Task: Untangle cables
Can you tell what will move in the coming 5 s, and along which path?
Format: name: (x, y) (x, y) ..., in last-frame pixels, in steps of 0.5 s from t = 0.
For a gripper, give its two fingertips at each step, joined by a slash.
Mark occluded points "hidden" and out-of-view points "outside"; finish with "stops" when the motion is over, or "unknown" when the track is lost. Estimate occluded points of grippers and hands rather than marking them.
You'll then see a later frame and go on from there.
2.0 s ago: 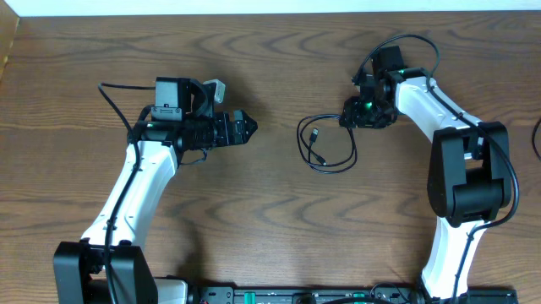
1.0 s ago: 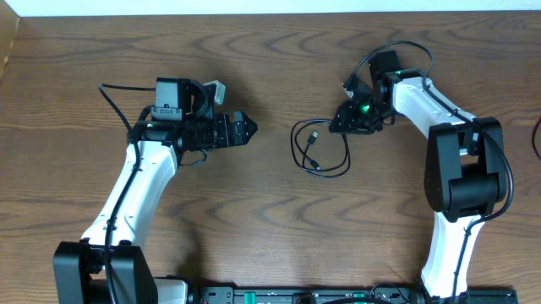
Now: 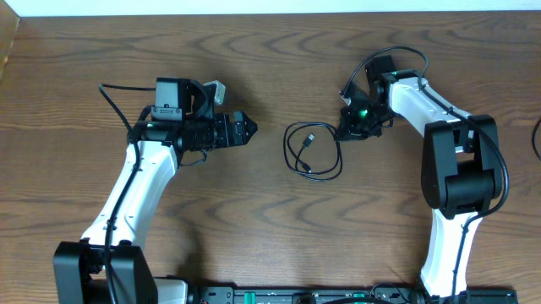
coiled black USB cable: (312, 151) (312, 153) (384, 107) (442, 88) (496, 74) (519, 69) hidden hidden hidden hidden hidden
robot's left gripper: (224, 132)/(255, 127) (224, 132)/(255, 127) (224, 132)/(255, 127) (224, 132)/(255, 127) (224, 129)/(255, 124) (229, 127)/(259, 123) (248, 125)/(278, 126) (248, 130)/(279, 130) (248, 136)/(278, 135) (248, 136)/(278, 138) (235, 127)/(265, 128)
robot's right gripper: (337, 139)/(337, 139) (339, 139)/(339, 139) (383, 84)/(383, 84) (450, 57)/(450, 57) outside outside outside outside outside outside outside

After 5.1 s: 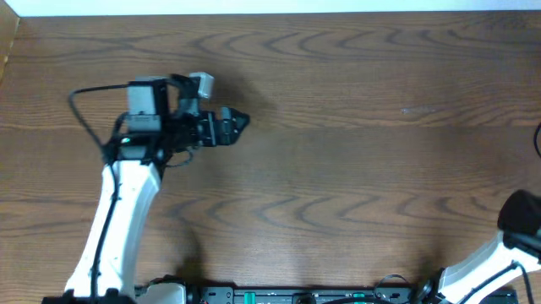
robot's left gripper: (221, 120)/(252, 121) (173, 127)/(213, 123) (156, 130)/(201, 129) (153, 132)/(199, 130) (180, 129)/(227, 137) (185, 148)/(231, 155) (176, 175)/(222, 181) (176, 176)/(221, 182) (175, 187)/(220, 192) stops
robot's right gripper: outside (489, 35)/outside (407, 41)/(465, 46) (382, 91)/(433, 92) (408, 121)/(461, 124) (419, 154)/(470, 162) (422, 162)/(473, 171) (422, 163)/(473, 173) (421, 174)/(471, 184) (420, 183)/(471, 193) (420, 189)/(470, 198)

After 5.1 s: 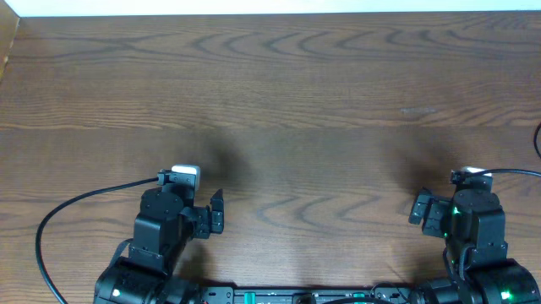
robot's left gripper: (175, 187)/(220, 193) (156, 188)/(203, 188) (131, 204)/(181, 198) (128, 213)/(178, 207) (135, 186)/(183, 179) (147, 181)/(191, 175) (148, 177)/(191, 171) (145, 176)/(188, 169) (136, 179)/(179, 169) (145, 175)/(189, 170) (145, 175)/(189, 170)

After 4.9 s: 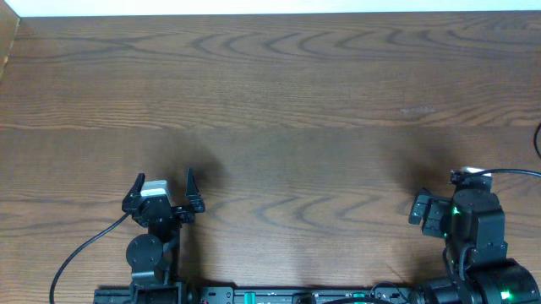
robot's right gripper: (419, 189)/(470, 198) (419, 189)/(470, 198) (428, 178)/(478, 190) (424, 168)/(469, 179) (423, 163)/(467, 172) (416, 165)/(461, 171) (409, 169)/(457, 168) stops

